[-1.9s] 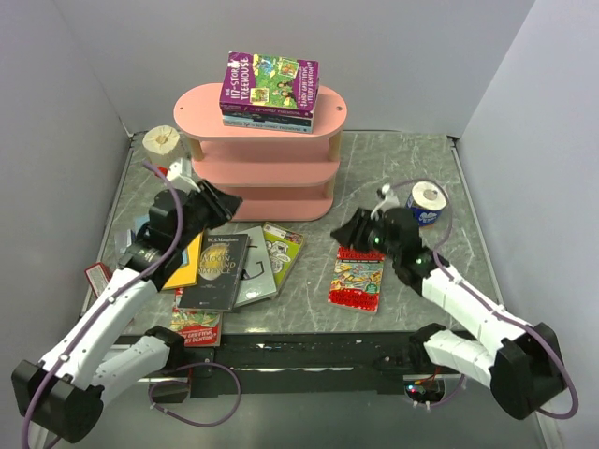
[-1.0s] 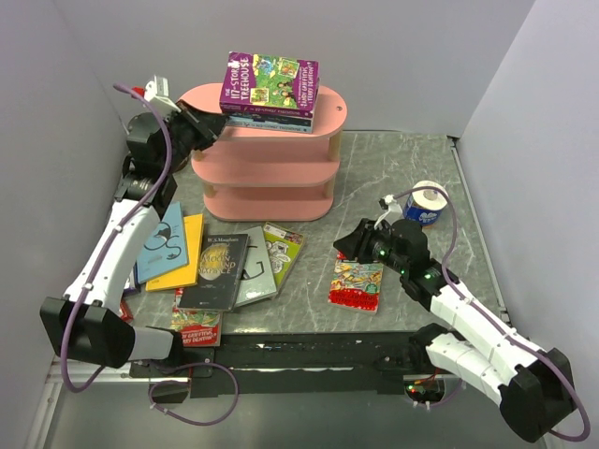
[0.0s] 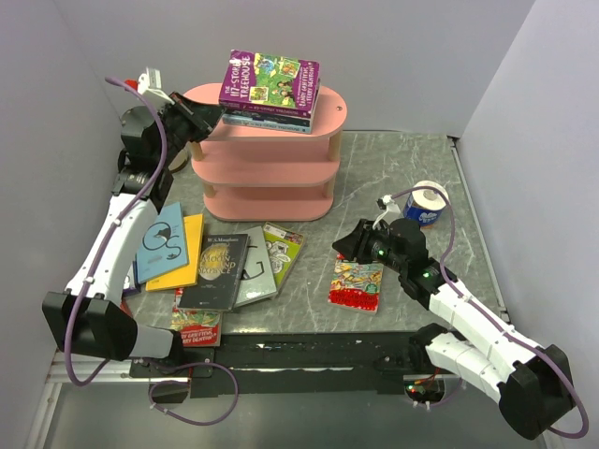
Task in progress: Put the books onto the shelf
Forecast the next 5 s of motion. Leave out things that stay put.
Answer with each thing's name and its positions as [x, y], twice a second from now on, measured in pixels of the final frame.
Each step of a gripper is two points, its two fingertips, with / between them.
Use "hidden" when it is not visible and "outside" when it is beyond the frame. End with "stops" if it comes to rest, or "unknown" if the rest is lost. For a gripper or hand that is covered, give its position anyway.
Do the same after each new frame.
robot's left gripper: [223, 106]/[223, 106] [216, 104]/[217, 103] [178, 99]/[185, 90] [193, 95]/[198, 88] [217, 100]/[220, 95] [218, 105]/[221, 101] [203, 110]/[209, 102] [192, 96]/[200, 86] [209, 107]/[217, 100] [214, 113]/[220, 106] [217, 105]/[222, 101]
robot's right gripper: [333, 244]/[341, 244] [335, 242]/[345, 242] [341, 156]/[351, 159] [334, 108]/[336, 110] [322, 104]/[324, 107] [318, 100]/[321, 103] [326, 103]/[330, 107] [336, 84]/[346, 91] [311, 88]/[321, 94] [309, 94]/[317, 98] [311, 98]/[314, 100]

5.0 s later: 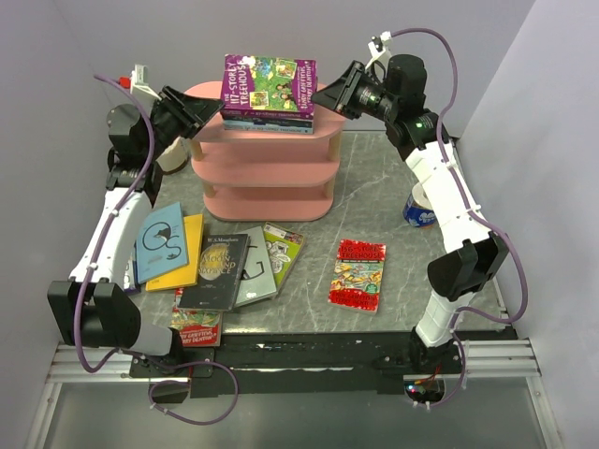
robot's left gripper: [217, 105]/[222, 100] [216, 98]/[221, 93] [218, 87]/[221, 83] [221, 81]/[223, 78] [223, 76]/[225, 73] [225, 72]/[227, 69] [226, 66]/[228, 64] [229, 65]/[230, 62] [225, 71]/[233, 60] [204, 91]/[211, 78] [223, 95]/[229, 85]
robot's right gripper: [311, 98]/[314, 99] [312, 98]/[313, 98] [312, 98]/[313, 98] [311, 98]/[312, 99] [311, 98]/[312, 99] [310, 98]/[312, 99] [310, 98]/[311, 99] [310, 99]/[311, 99] [309, 98]/[311, 99] [318, 102]/[330, 111] [312, 93]/[324, 103]

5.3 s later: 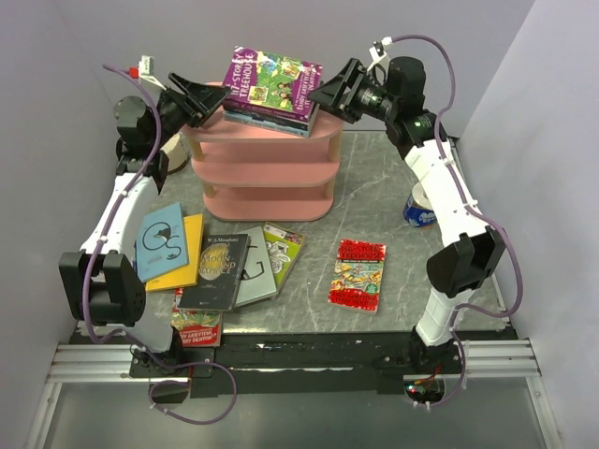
robot's left gripper: [224, 98]/[230, 89] [225, 105]/[232, 97] [227, 113]/[234, 104] [164, 116]/[173, 97] [212, 131]/[219, 125] [241, 132]/[243, 131] [242, 121]/[244, 120] [236, 119]/[239, 118] [232, 115]/[234, 114] [196, 174]/[217, 165] [210, 259]/[229, 246]
robot's right gripper: [308, 96]/[319, 106] [306, 95]/[318, 105] [307, 93]/[319, 104] [356, 106]/[368, 119] [344, 134]/[350, 136] [338, 131]/[345, 133] [338, 131]/[344, 133] [337, 132]/[343, 134] [336, 133]/[343, 135] [321, 216]/[334, 217] [287, 268]/[306, 268]

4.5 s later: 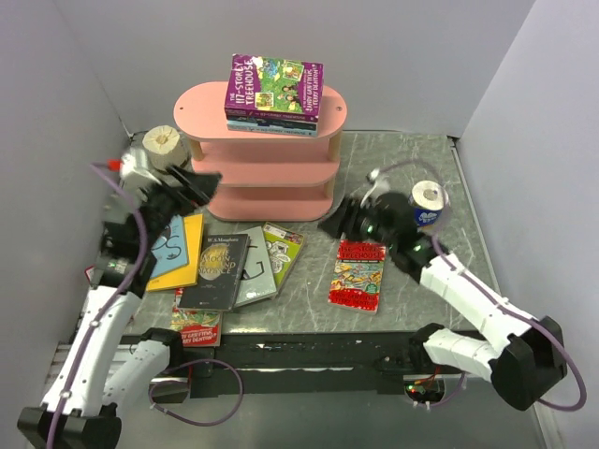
pale grey book with letter G: [246, 268] [246, 268] [246, 268] [247, 267] [273, 274] [281, 277] [275, 268] [263, 227] [256, 206] [249, 187] [248, 176]
robot's left gripper: [199, 184]/[220, 174] [210, 258]/[227, 245] [227, 263]/[227, 262] [229, 259]/[230, 259] [217, 248]/[234, 235] [238, 261]/[250, 255] [251, 260]/[251, 260] [235, 221]/[236, 220] [219, 195]/[220, 192] [221, 181]/[221, 179] [218, 173]/[218, 170]
robot's right gripper: [318, 225]/[334, 226] [283, 265]/[302, 265] [265, 269]/[281, 272] [262, 285]/[264, 286] [301, 288]/[305, 288] [311, 281]/[313, 281] [310, 282]/[311, 283] [316, 243]/[329, 242] [327, 241]/[340, 240] stops

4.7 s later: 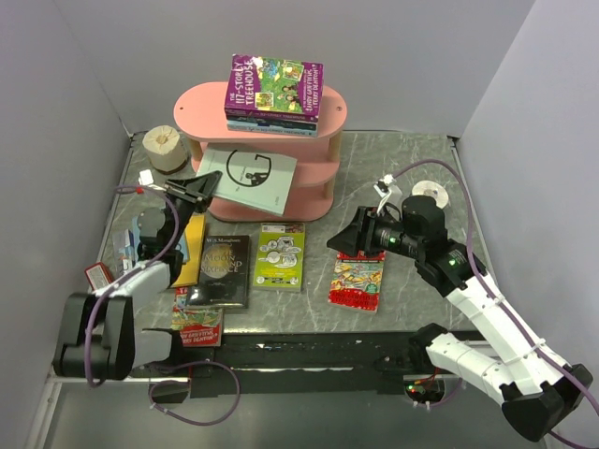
pale grey book with letter G: [246, 179] [250, 173] [254, 168] stops
robot's left gripper: [218, 173]/[218, 171] [219, 164]/[219, 161] [227, 162]/[228, 149] [232, 170]/[240, 154] [220, 179]/[233, 164] [197, 193]/[214, 179] [189, 223]/[203, 209] [208, 266]/[218, 256] stops
robot's right gripper: [328, 241]/[341, 240] [323, 237]/[336, 237] [313, 231]/[325, 232] [311, 229]/[322, 230] [311, 229]/[323, 230] [312, 231]/[323, 233] [312, 246]/[324, 247] [274, 282]/[287, 282] [243, 300]/[257, 305] [228, 291]/[240, 299] [225, 293]/[225, 293]

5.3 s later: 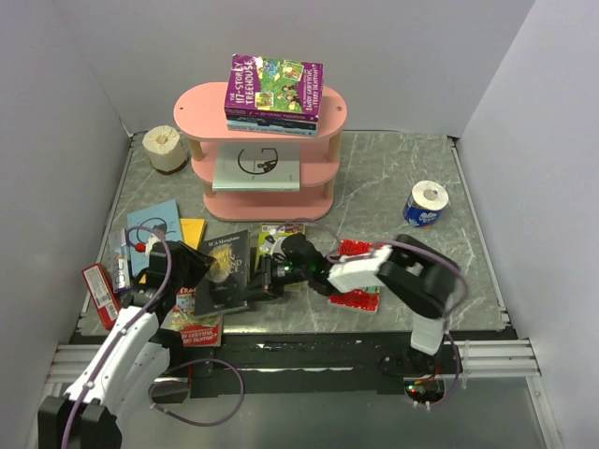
black Moon and Sixpence book: [224, 273] [250, 302] [273, 294] [276, 307] [278, 319] [278, 324] [274, 319] [273, 310] [272, 300] [272, 283] [273, 259]
robot's left gripper: [205, 268]/[212, 258] [198, 250]/[213, 236] [232, 245]/[241, 241] [247, 252]/[241, 255] [246, 242]/[237, 251] [249, 251]/[238, 261] [242, 236]/[244, 238] [242, 247]/[248, 244] [251, 261]/[250, 260] [253, 265]/[253, 266] [248, 230]/[248, 228]
robot's right gripper: [240, 299]/[241, 299] [284, 313]/[286, 312] [318, 298]/[319, 297] [325, 310]/[325, 310] [332, 316]/[332, 314] [330, 312]/[329, 311] [315, 305]/[315, 305] [316, 294]/[316, 295] [319, 284]/[318, 284] [316, 270]/[315, 272] [321, 259]/[328, 259]

